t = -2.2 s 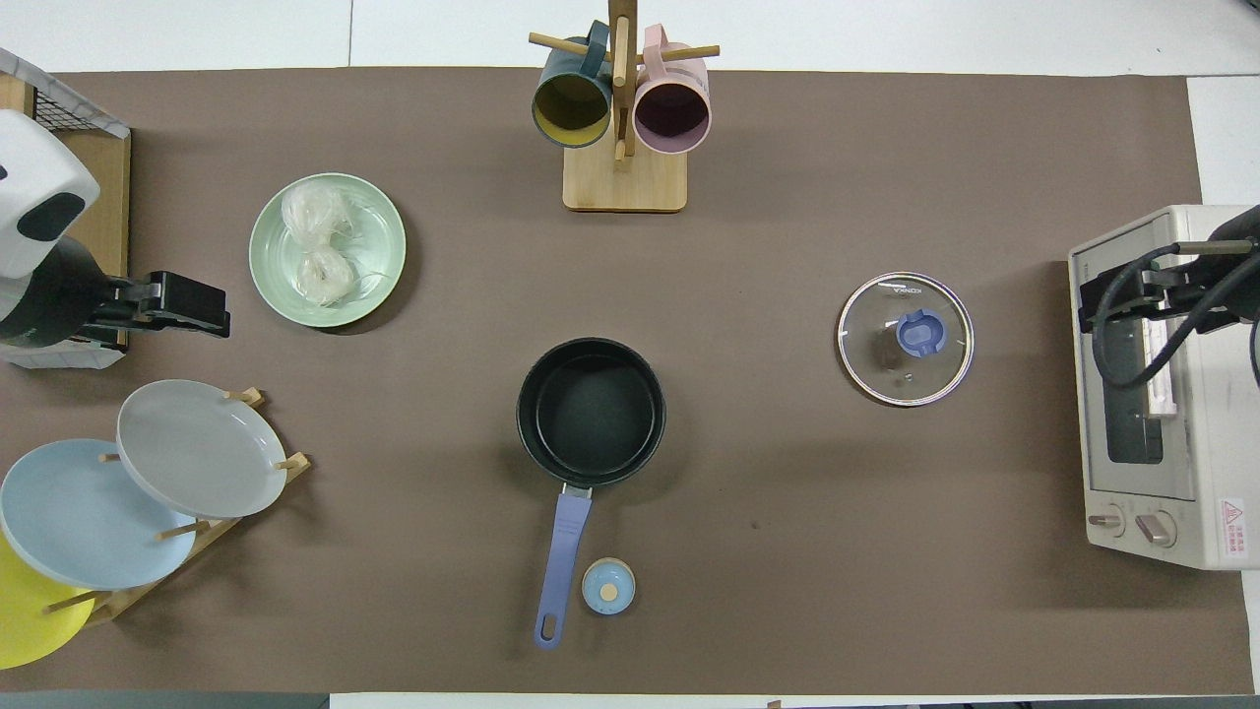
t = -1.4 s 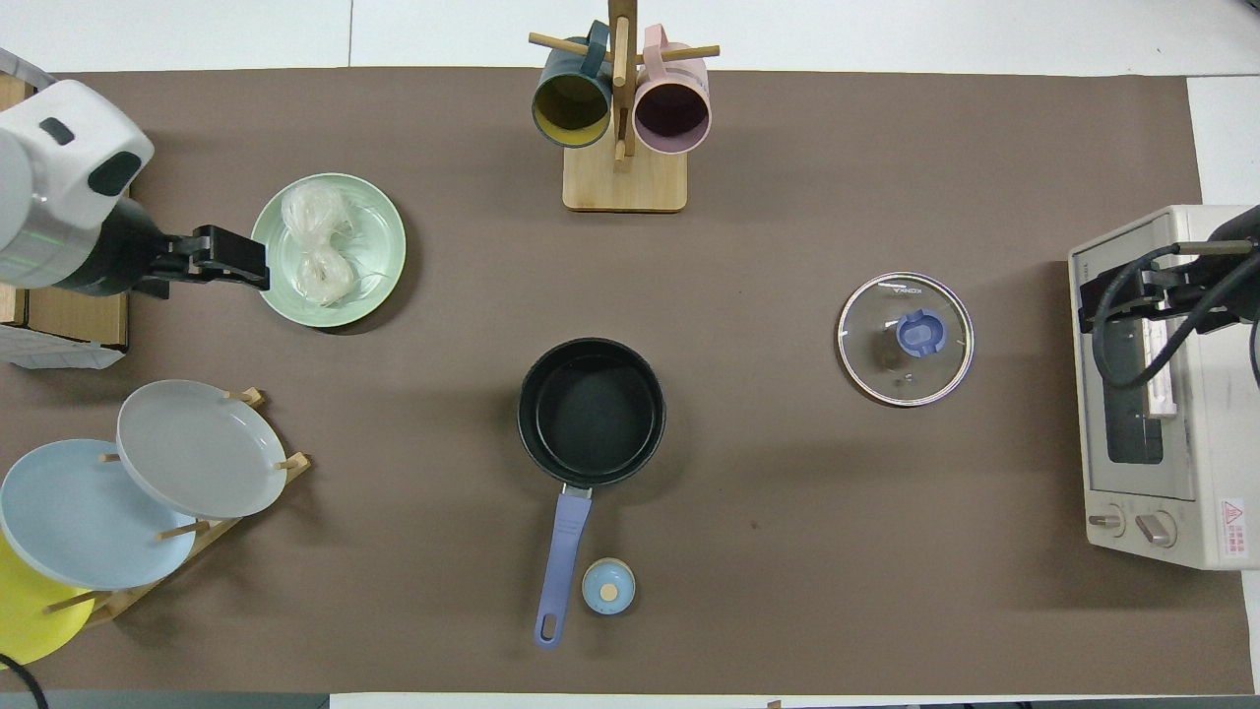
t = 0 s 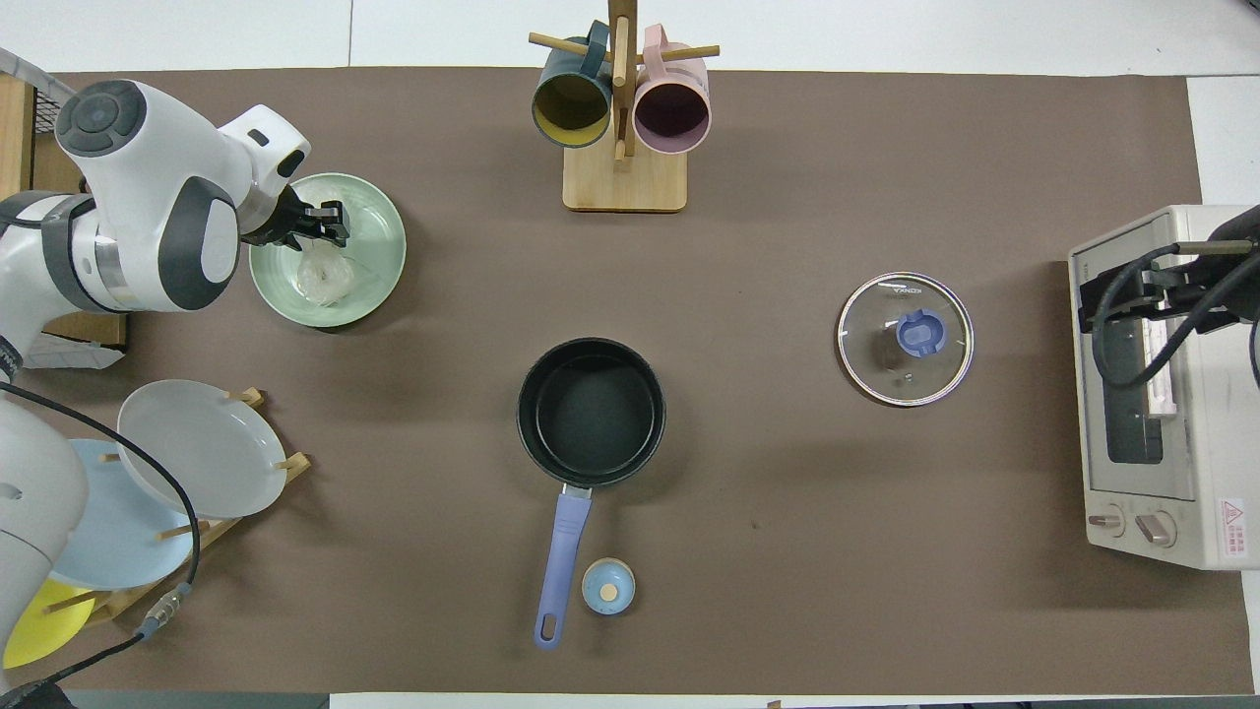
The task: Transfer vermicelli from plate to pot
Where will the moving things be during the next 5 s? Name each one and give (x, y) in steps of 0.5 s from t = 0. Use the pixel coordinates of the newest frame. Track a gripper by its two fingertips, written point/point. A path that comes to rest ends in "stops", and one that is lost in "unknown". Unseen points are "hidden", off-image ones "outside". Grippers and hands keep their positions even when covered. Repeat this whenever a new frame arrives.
white vermicelli bundle: (321, 246) (316, 235) (377, 288) (512, 389) (595, 450) (599, 436) (598, 422) stops
robot's left gripper: (338, 234)/(295, 239) (323, 225)/(304, 226) (364, 262)/(340, 267) (523, 378)/(499, 382) (598, 435)/(577, 439) (608, 418)/(589, 421) (610, 389)/(554, 399) (518, 324)/(432, 345) (272, 308)/(168, 321) (256, 338)/(150, 345) (251, 332)/(144, 339)
robot's right gripper: (1197, 320)/(1087, 320) (1197, 320)/(1087, 320) (1197, 320)/(1087, 320) (1190, 320)/(1081, 321) (1045, 286)/(956, 293) (957, 311)/(885, 319) (939, 316)/(871, 331) (937, 314)/(873, 335) (939, 315)/(885, 334) (935, 319)/(895, 333) (926, 319)/(897, 329)

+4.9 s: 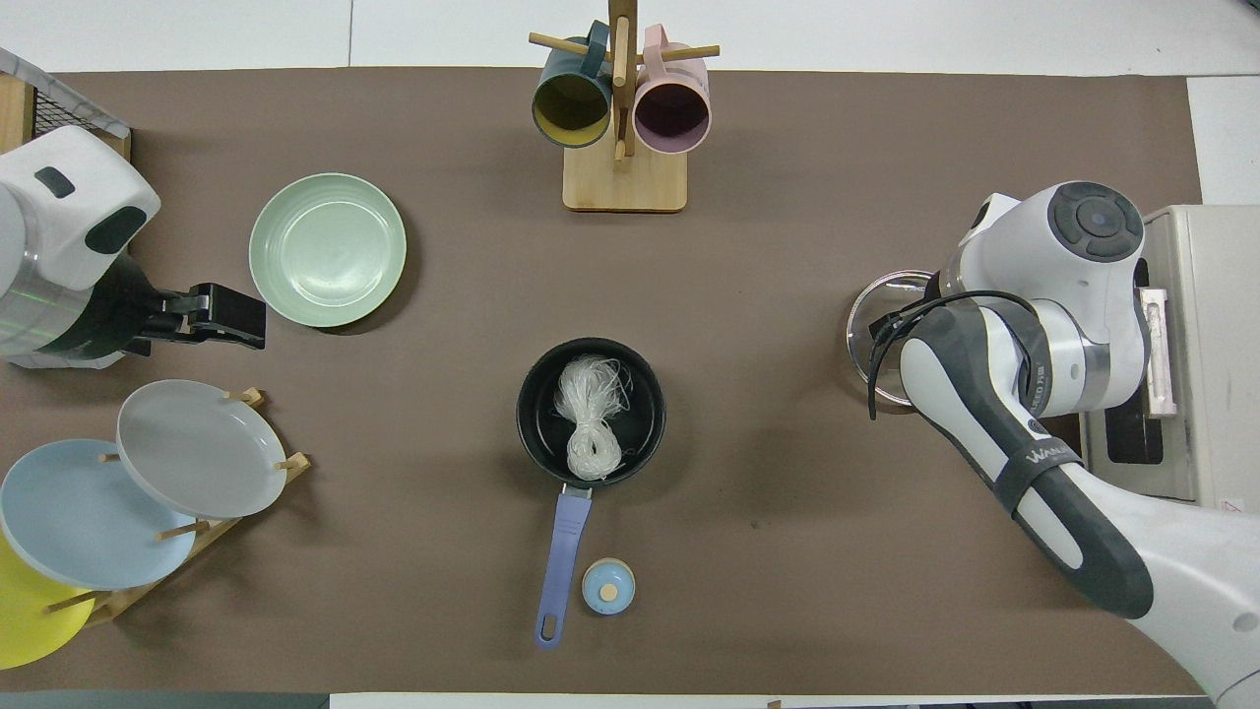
glass lid with blue knob: (913, 337) (883, 320) (743, 342) (629, 390) (595, 405) stops
robot's right gripper: (927, 320)/(898, 330) (902, 301)/(871, 313) (770, 322)/(734, 329) (667, 374)/(632, 376) (622, 399)/(588, 400) (614, 400)/(581, 401) (612, 401)/(580, 401) (611, 399)/(578, 399) (616, 398)/(569, 398) (677, 338)/(597, 338) (936, 266)/(839, 267)

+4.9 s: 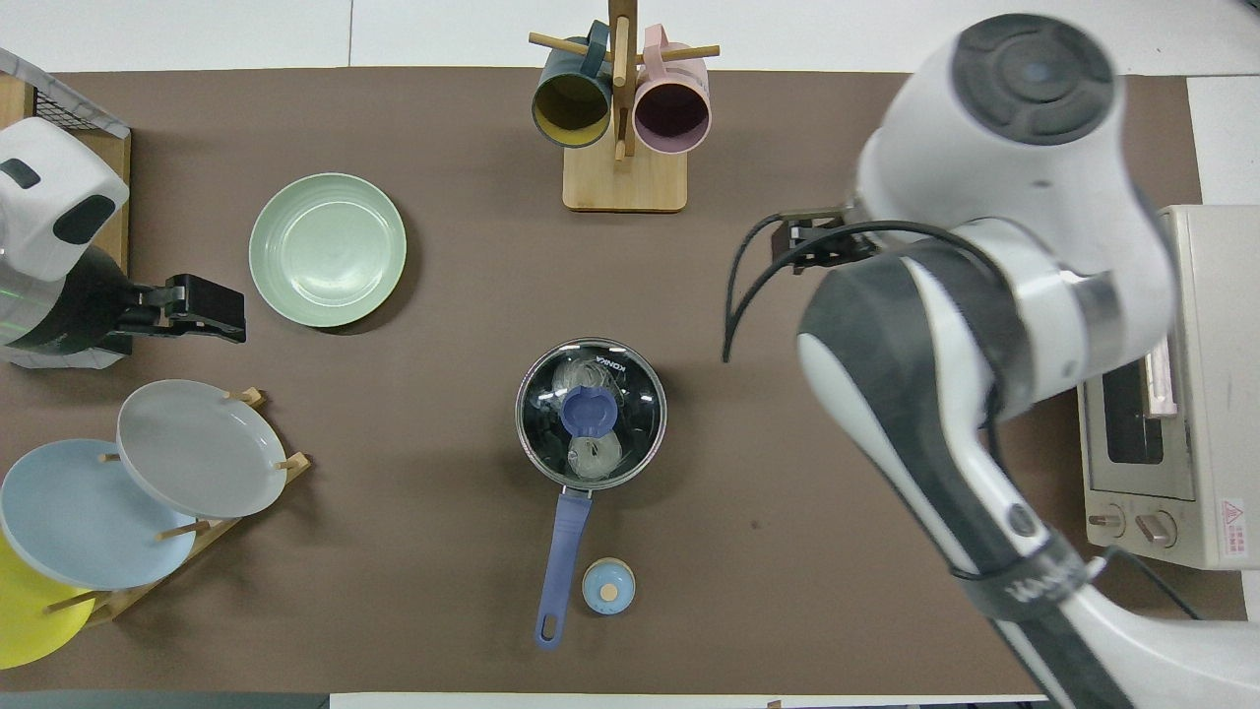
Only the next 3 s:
robot's right gripper: (899, 263)/(805, 264) (1076, 283)/(967, 283) (1154, 312)/(1046, 322) (1177, 343)/(1070, 352) (1196, 337)/(1087, 344) (1211, 326)/(1099, 332) (1210, 325)/(1099, 331)

